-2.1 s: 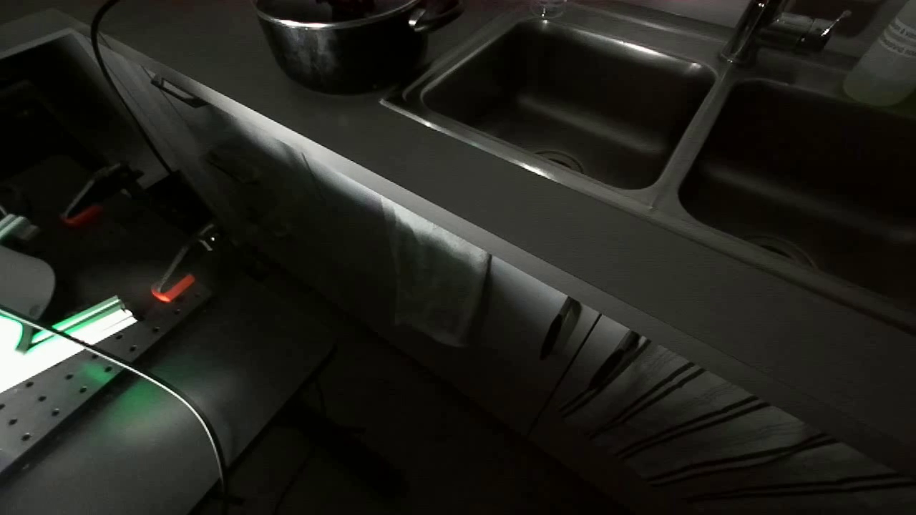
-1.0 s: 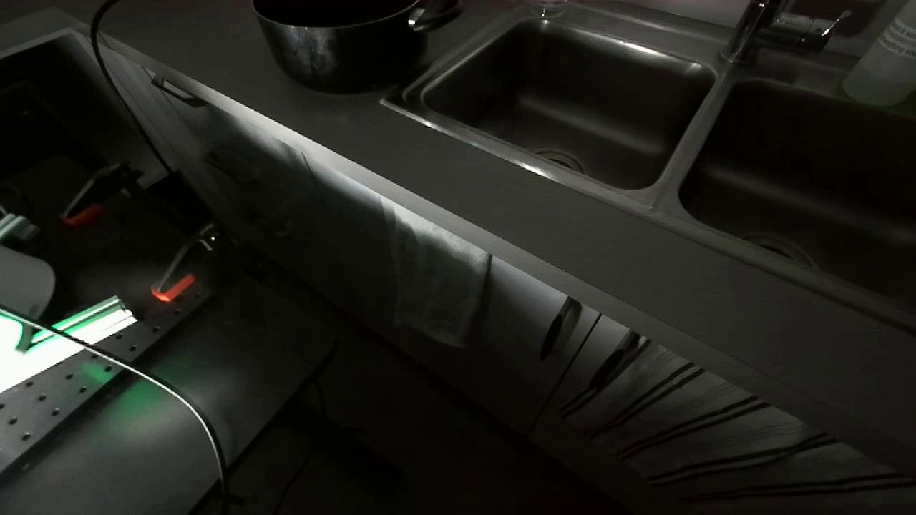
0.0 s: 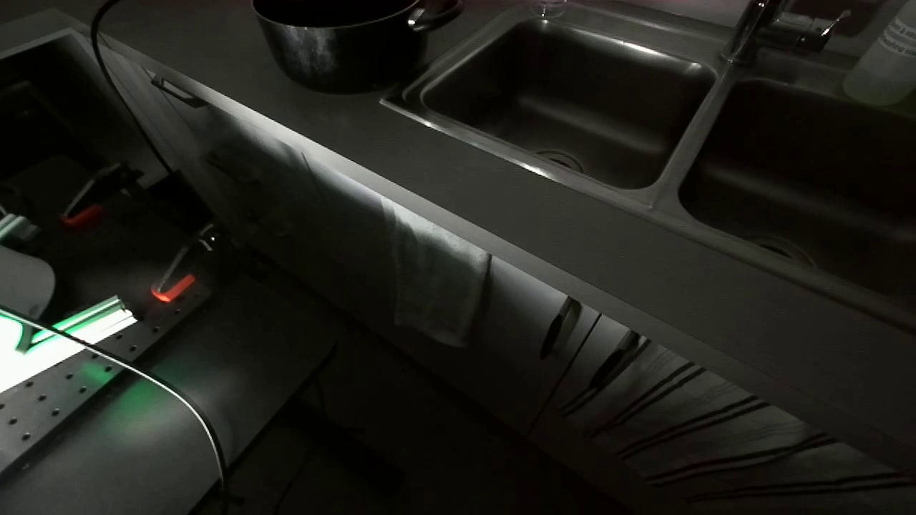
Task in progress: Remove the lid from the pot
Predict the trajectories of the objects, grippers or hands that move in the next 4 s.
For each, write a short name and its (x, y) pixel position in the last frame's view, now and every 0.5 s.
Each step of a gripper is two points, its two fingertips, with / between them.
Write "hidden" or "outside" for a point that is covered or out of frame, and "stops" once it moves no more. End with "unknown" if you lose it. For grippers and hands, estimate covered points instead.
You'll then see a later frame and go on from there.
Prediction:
glass pot lid: hidden (372, 27) (425, 82) (448, 107) (467, 126) (474, 143) (469, 153) stops
black robot gripper: outside (358, 3)/(389, 9) (412, 52)/(441, 59) (436, 78)/(463, 85) (455, 100)/(480, 108) (462, 119)/(486, 127) (457, 131)/(480, 139) stops

